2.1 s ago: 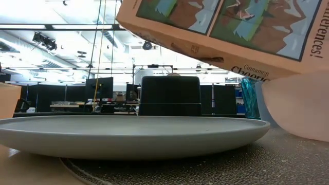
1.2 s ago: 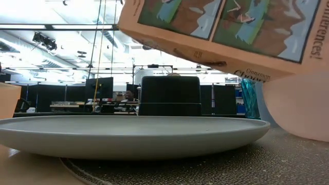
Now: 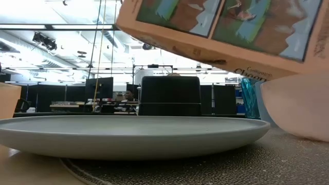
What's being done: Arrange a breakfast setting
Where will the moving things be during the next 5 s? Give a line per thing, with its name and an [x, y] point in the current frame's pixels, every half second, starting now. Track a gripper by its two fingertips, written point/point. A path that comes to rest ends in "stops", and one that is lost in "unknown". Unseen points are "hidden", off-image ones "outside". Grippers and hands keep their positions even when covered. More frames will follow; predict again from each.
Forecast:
orange Cinnamon Cheerios box: [239, 24] [241, 23] [238, 25] [241, 24] [240, 23] [237, 23] [234, 18] [243, 10] [244, 13] [247, 13] [251, 17]

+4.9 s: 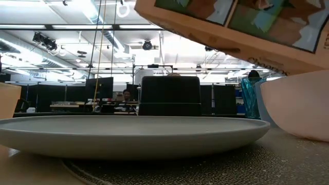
orange Cinnamon Cheerios box: [251, 16] [252, 17] [250, 20] [248, 21] [247, 22] [248, 22] [249, 22] [249, 20] [246, 18] [244, 21] [247, 18]

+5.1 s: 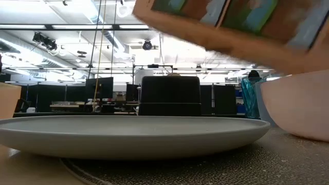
orange Cinnamon Cheerios box: [248, 17] [248, 18] [247, 19] [245, 20] [244, 20] [245, 19] [245, 19] [241, 21] [236, 24] [232, 24] [227, 22]
robot's left gripper: outside outside outside outside outside outside outside [155, 7]/outside [147, 24]/[141, 14] [142, 26]/[137, 16] [133, 35]/[127, 26]

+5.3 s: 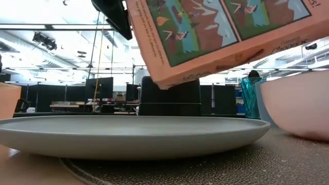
orange Cinnamon Cheerios box: [224, 22] [221, 27] [215, 35] [211, 40] [213, 45] [212, 45] [196, 26] [174, 20] [132, 32] [98, 48] [81, 61]
grey plate: [132, 136] [132, 136] [132, 136] [132, 136] [135, 134] [141, 131] [144, 130] stops
round brown placemat: [211, 159] [211, 159] [211, 159] [211, 159] [211, 158] [214, 157] [216, 156] stops
robot's left gripper: [129, 39]/[124, 30] [124, 23]/[117, 12] outside outside [196, 18]/[199, 5] [196, 13]/[196, 11] outside outside [119, 4]/[119, 3] [94, 26]/[94, 26] [80, 47]/[80, 47]

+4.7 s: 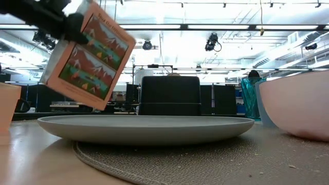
orange Cinnamon Cheerios box: [88, 55] [77, 65] [72, 67] [66, 73] stops
robot's left gripper: [87, 39]/[88, 39] [76, 53]/[76, 53] [71, 59]/[71, 59] [65, 65]/[65, 65] [63, 66]/[64, 66] [63, 72]/[67, 72] [64, 64]/[75, 64] [66, 46]/[78, 46] [66, 39]/[77, 42] [64, 10]/[74, 9] outside

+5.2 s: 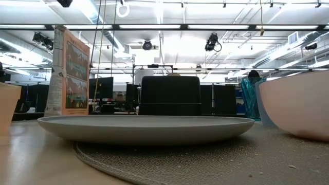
robot's left gripper: outside outside outside outside [106, 5]/outside [109, 24]/[105, 15] [108, 31]/[105, 23] [108, 32]/[105, 24] [108, 32]/[105, 24] [108, 32]/[105, 24] [109, 25]/[106, 15]
robot's right gripper: outside outside outside [201, 13]/[202, 17] [182, 33]/[183, 36] [173, 48]/[174, 49] [172, 68]/[173, 68] [172, 67]/[172, 68] [171, 73]/[171, 74] [173, 75]/[173, 76] [175, 76]/[175, 76]

